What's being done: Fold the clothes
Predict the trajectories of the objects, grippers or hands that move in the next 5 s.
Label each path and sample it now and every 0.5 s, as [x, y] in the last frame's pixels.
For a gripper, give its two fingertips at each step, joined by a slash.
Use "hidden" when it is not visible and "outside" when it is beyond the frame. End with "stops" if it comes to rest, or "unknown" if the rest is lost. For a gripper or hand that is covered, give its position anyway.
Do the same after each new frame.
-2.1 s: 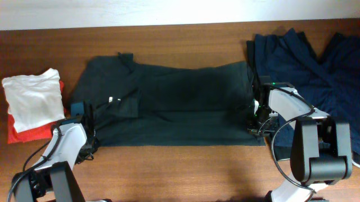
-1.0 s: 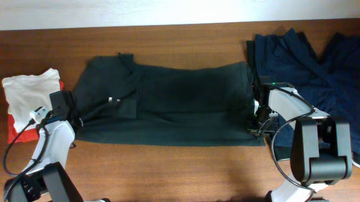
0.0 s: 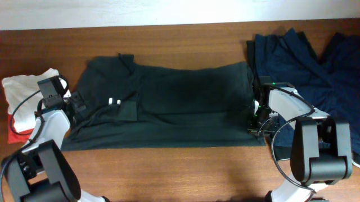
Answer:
dark green T-shirt: [162, 105] [162, 105] [162, 105] [162, 105] [162, 105] [156, 108] [148, 112] stops
robot's left gripper: [69, 102]/[72, 100] [46, 122]/[50, 120] [54, 96]/[62, 93] [70, 66]/[82, 64] [97, 106]/[107, 103] [79, 127]/[87, 122] [65, 73]/[84, 66] [70, 68]/[87, 63] [83, 73]/[83, 73] [90, 86]/[90, 86] [90, 87]/[90, 87]
robot's right gripper: [258, 136]/[258, 136] [258, 136]/[258, 136] [259, 135]/[260, 135] [247, 90]/[262, 92] [246, 102]/[255, 103] [247, 104]/[256, 105] [246, 103]/[257, 104] [246, 104]/[257, 105] [246, 96]/[255, 97] [229, 67]/[242, 68] [220, 63]/[229, 63]

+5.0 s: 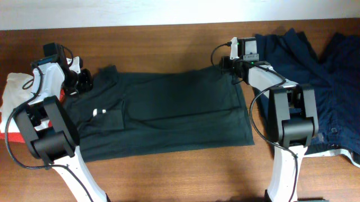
dark green T-shirt: [149, 113] [150, 115] [154, 122] [155, 128] [154, 132] stops
robot's left gripper: [90, 87]/[90, 87] [91, 81]/[91, 81] [85, 103]/[85, 103] [68, 124]/[68, 124] [70, 145]/[70, 145] [64, 140]/[64, 140] [53, 142]/[65, 135] [93, 100]/[107, 95] [107, 108]/[121, 105] [114, 111]/[114, 111] [137, 122]/[139, 122]
robot's right gripper: [220, 63]/[229, 63] [239, 72]/[239, 72] [245, 90]/[245, 90] [250, 99]/[251, 99] [252, 115]/[252, 115] [254, 126]/[256, 126] [262, 131]/[271, 134] [271, 117]/[280, 120] stops

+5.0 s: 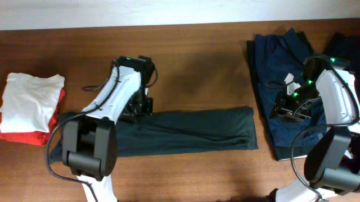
dark green T-shirt: [153, 134] [153, 134] [153, 134] [154, 134] [164, 133] [155, 134] [149, 133] stops
robot's left gripper: [137, 122]/[139, 122] [123, 120]/[138, 120] [68, 107]/[87, 98] [67, 107]/[86, 98] [67, 107]/[86, 98] [67, 107]/[86, 98] [67, 108]/[86, 99] [67, 108]/[86, 99] [68, 114]/[91, 104] [78, 144]/[100, 134] [86, 142]/[101, 136]
robot's right gripper: [270, 117]/[280, 120] [267, 119]/[279, 122] [246, 130]/[262, 133] [239, 135]/[241, 135] [262, 117]/[262, 117] [213, 118]/[213, 118] [191, 124]/[192, 124] [173, 134]/[186, 128] [200, 116]/[215, 113] [213, 110]/[236, 108] [214, 110]/[237, 108]

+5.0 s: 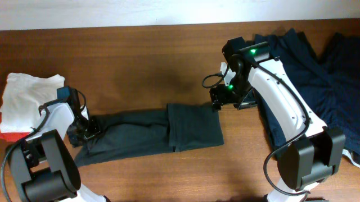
dark green T-shirt: [150, 132] [138, 129] [121, 125] [142, 126] [146, 126] [145, 126] [146, 126] [150, 128] stops
robot's left gripper: [84, 143]/[101, 135] [90, 135]/[91, 135] [81, 107]/[81, 106] [140, 103]/[141, 103] [150, 108]/[162, 109] [86, 91]/[103, 86] [65, 97]/[82, 88] stops
robot's right gripper: [214, 110]/[237, 108] [217, 109]/[241, 107] [236, 104]/[261, 105] [237, 104]/[261, 105] [236, 104]/[261, 105] [181, 104]/[201, 95] [149, 127]/[157, 121] [183, 143]/[200, 134] [176, 124]/[189, 115] [179, 135]/[179, 134] [195, 139]/[209, 135]

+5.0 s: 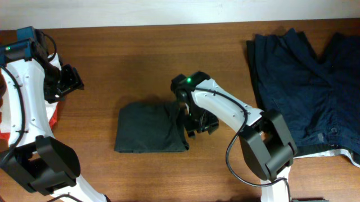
dark green T-shirt: [151, 128] [153, 128] [157, 127] [158, 128] [159, 128] [148, 122] [61, 78] [32, 102] [27, 105] stops
robot's left gripper: [66, 98]/[84, 88] [66, 98]/[84, 88] [66, 98]/[84, 88] [87, 97]/[109, 89] [127, 108]/[144, 108] [133, 106]/[134, 105] [41, 64]/[43, 64] outside/[2, 84] outside/[5, 80] [96, 62]/[123, 61] [105, 108]/[134, 107]
robot's right gripper: [195, 138]/[209, 133] [171, 107]/[181, 104] [192, 110]/[199, 109] [210, 104]/[223, 103] [233, 95]/[248, 95] [236, 96]/[250, 96] [236, 96]/[251, 96] [237, 97]/[251, 97] [235, 96]/[252, 96] [241, 89]/[268, 95] [253, 125]/[279, 132]

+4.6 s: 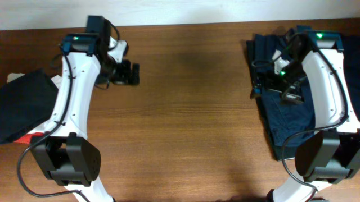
robot's left gripper: [111, 80]/[138, 81] [106, 108]/[135, 107] [92, 121]/[126, 125] [90, 151]/[124, 155] [90, 156]/[125, 160] [91, 156]/[125, 160] [91, 156]/[125, 160] [91, 156]/[125, 160] [85, 152]/[119, 153] [87, 135]/[119, 134] [86, 128]/[118, 126]
robot's right gripper: [251, 97]/[278, 104] [253, 130]/[278, 136] [265, 136]/[298, 135] [266, 141]/[300, 140] [261, 133]/[296, 125] [255, 119]/[287, 114] [251, 124]/[281, 120] stops

